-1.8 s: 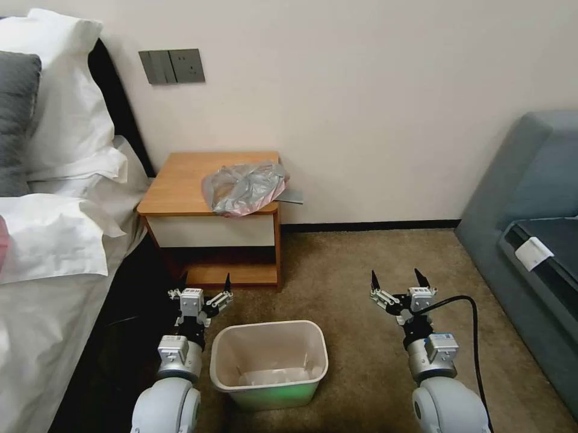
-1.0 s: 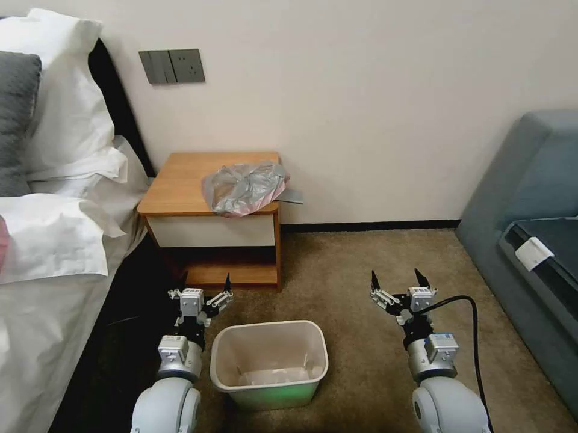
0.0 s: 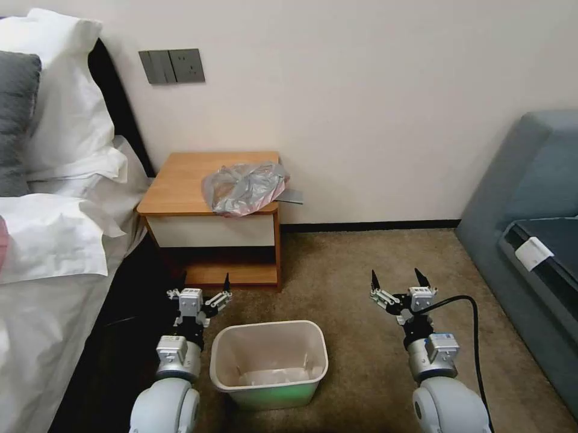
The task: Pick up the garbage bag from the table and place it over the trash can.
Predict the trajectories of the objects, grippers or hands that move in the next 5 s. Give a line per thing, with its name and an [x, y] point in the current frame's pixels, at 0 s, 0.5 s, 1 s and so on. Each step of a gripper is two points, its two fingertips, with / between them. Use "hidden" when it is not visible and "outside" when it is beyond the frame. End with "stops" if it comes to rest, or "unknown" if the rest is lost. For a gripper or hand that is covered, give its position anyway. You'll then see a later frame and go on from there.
gray plastic garbage bag: [247, 189] [247, 189] [247, 189] [247, 189] [247, 189] [247, 189] [247, 189] [247, 189] [246, 192] [246, 195] [244, 231]
robot's left gripper: [184, 272]/[226, 273] [88, 258]/[151, 254] [120, 272]/[174, 269] [113, 265]/[170, 262] [110, 261]/[169, 260] [106, 259]/[166, 257] [99, 256]/[160, 253] [95, 259]/[157, 255] [92, 260]/[155, 256] [90, 258]/[154, 253] [89, 252]/[153, 248]
robot's right gripper: [416, 270]/[374, 272] [425, 244]/[377, 245] [409, 263]/[366, 263] [392, 257]/[356, 254] [365, 247]/[340, 238] [340, 229]/[317, 218] [314, 224]/[309, 198] [305, 219]/[303, 193] [292, 199]/[291, 187] [293, 196]/[293, 196] [301, 222]/[301, 222]

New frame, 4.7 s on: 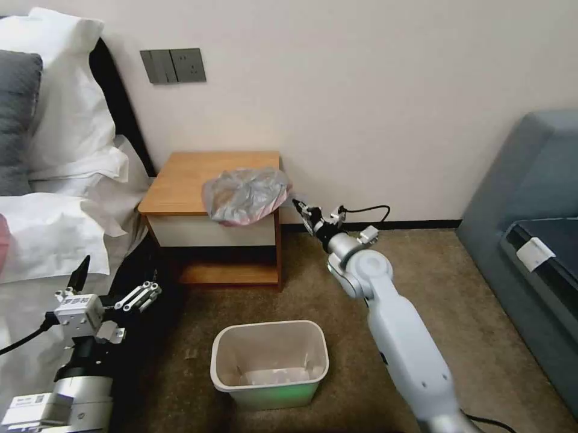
gray plastic garbage bag: [246, 196] [244, 255] [241, 314] [239, 373] [248, 365] [252, 361] [253, 361] stops
robot's left gripper: [89, 257]/[152, 253] [92, 250]/[155, 247] [91, 251]/[153, 247] [94, 254]/[154, 249] [95, 257]/[154, 251] [123, 277]/[176, 272] [190, 315]/[233, 312] [208, 336]/[242, 334] [201, 345]/[234, 341] [203, 347]/[230, 343] [205, 348]/[229, 345]
robot's right gripper: [294, 204]/[294, 204] [295, 247]/[295, 247] [285, 319]/[285, 319] [302, 347]/[291, 340] [331, 350]/[303, 330] [349, 316]/[319, 294] [355, 307]/[326, 285] [350, 311]/[322, 290] [352, 313]/[324, 291] [352, 315]/[324, 294] [347, 320]/[318, 299]

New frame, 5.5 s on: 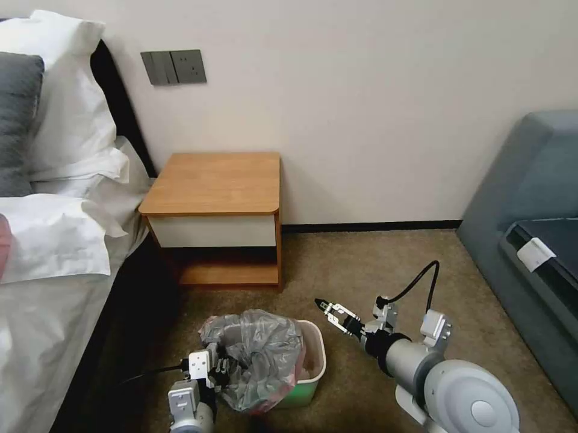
gray plastic garbage bag: [252, 359] [242, 345] [235, 322] [232, 311] [231, 305] [233, 305] [226, 306] [228, 295] [231, 279] [229, 277] [219, 276]
white plastic trash can: [266, 363] [256, 343] [250, 318] [251, 305] [250, 299] [252, 299] [247, 299] [247, 299] [244, 290] [236, 281] [225, 281]
robot's left gripper: [209, 353]/[226, 350] [208, 335]/[211, 334] [197, 307]/[200, 306] [194, 297]/[198, 296] [192, 289]/[196, 288] [194, 287]/[197, 286] [189, 291]/[193, 290] [189, 295]/[192, 294] [187, 292]/[190, 291] [175, 285]/[177, 283] [163, 281]/[166, 279]
robot's right gripper: [346, 323]/[317, 302] [344, 306]/[315, 288] [302, 301]/[268, 300] [296, 303]/[262, 299] [297, 300]/[263, 295] [287, 291]/[257, 287] [273, 287]/[261, 287] [274, 260]/[274, 260] [297, 238]/[297, 238] [297, 244]/[297, 244] [294, 251]/[282, 250]

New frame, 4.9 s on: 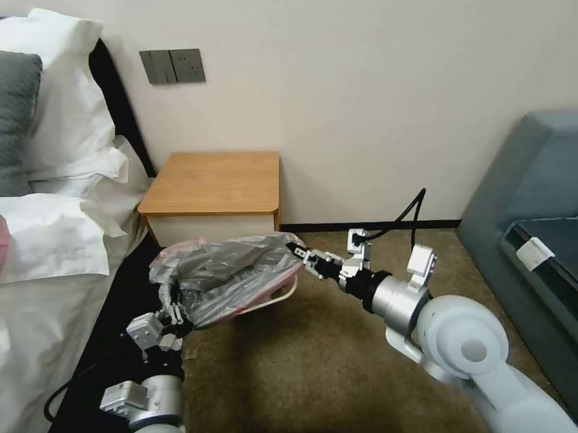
gray plastic garbage bag: [223, 277] [203, 274] [209, 272] [209, 270] [211, 270] [215, 271] [219, 270] [219, 267] stops
white plastic trash can: [229, 282] [210, 276] [215, 273] [215, 273] [218, 273] [224, 274] [228, 275] [227, 272] [224, 270] [221, 267] [220, 266]
robot's left gripper: [170, 283]/[174, 281] [146, 274]/[149, 273] [151, 269]/[154, 268] [150, 269]/[154, 268] [153, 267]/[156, 266] [155, 265]/[159, 264] [165, 268]/[169, 267] [164, 265]/[167, 264] [161, 269]/[164, 268] stops
robot's right gripper: [295, 249]/[287, 247] [296, 232]/[272, 236] [290, 238]/[265, 251] [284, 237]/[262, 245] [273, 237]/[265, 240] [272, 235]/[271, 235] [283, 213]/[282, 213] [297, 224]/[296, 224] [289, 232]/[289, 232] [310, 235]/[299, 233] [314, 244]/[301, 224]

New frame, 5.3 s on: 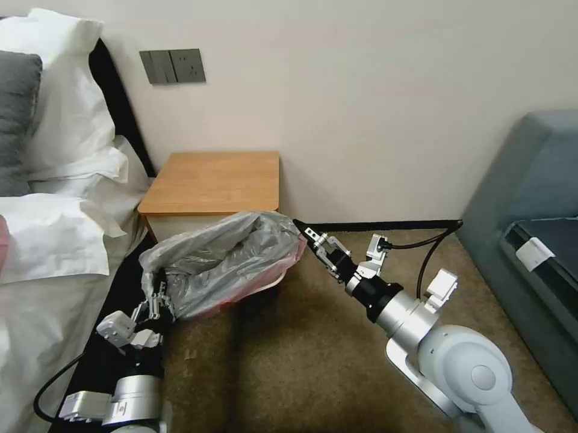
gray plastic garbage bag: [220, 263] [222, 261] [224, 259] [225, 259] [223, 258] [220, 259] [221, 276] [227, 287] [226, 285] [229, 284] [233, 283]
white plastic trash can: [220, 265] [222, 263] [224, 261] [225, 259] [222, 258] [219, 259] [221, 277] [227, 288] [226, 287] [229, 285] [233, 285]
robot's left gripper: [159, 270]/[161, 269] [163, 269]/[165, 267] [160, 265]/[162, 263] [160, 262]/[162, 261] [161, 263]/[163, 261] [153, 261]/[155, 260] [165, 271]/[168, 270] [176, 270]/[179, 270] [170, 266]/[174, 266] [172, 262]/[176, 262] [177, 260]/[180, 260]
robot's right gripper: [310, 246]/[297, 224] [297, 238]/[291, 227] [298, 241]/[298, 241] [299, 250]/[299, 250] [298, 246]/[298, 246] [307, 259]/[295, 256] [319, 214]/[289, 228] [199, 268]/[195, 284] [210, 278]/[210, 278] [212, 277]/[211, 278] [220, 280]/[220, 280]

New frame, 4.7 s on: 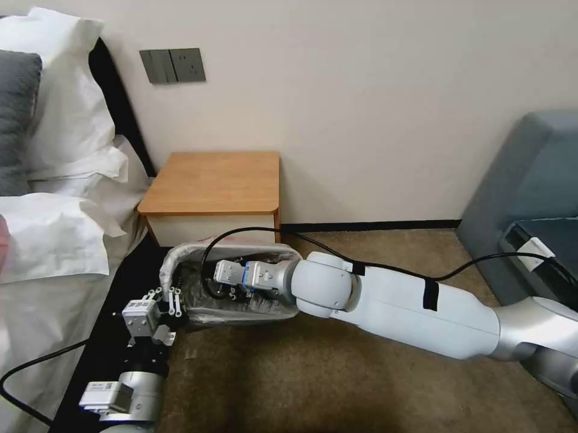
gray plastic garbage bag: [230, 283] [234, 283] [237, 283] [234, 288] [229, 295] [247, 316] [269, 341] [274, 353] [268, 353] stops
white plastic trash can: [230, 285] [234, 284] [237, 285] [234, 290] [229, 296] [247, 317] [269, 341] [274, 355] [267, 354] stops
robot's left gripper: [175, 262]/[178, 262] [180, 261]/[184, 261] [182, 261]/[186, 261] [172, 266]/[176, 265] [171, 279]/[174, 278] [207, 308]/[210, 308] [221, 326]/[224, 326] [226, 331]/[229, 331] [211, 341]/[230, 337] [197, 340]/[236, 333] [140, 287]/[192, 285]
robot's right gripper: [213, 278]/[213, 278] [224, 280]/[224, 280] [227, 280]/[227, 280] [218, 280]/[218, 281] [224, 267]/[220, 274] [335, 234]/[305, 254] [375, 251]/[328, 269] [379, 260]/[332, 275] [379, 261]/[331, 275] [377, 259]/[330, 274] [416, 274]/[367, 281]

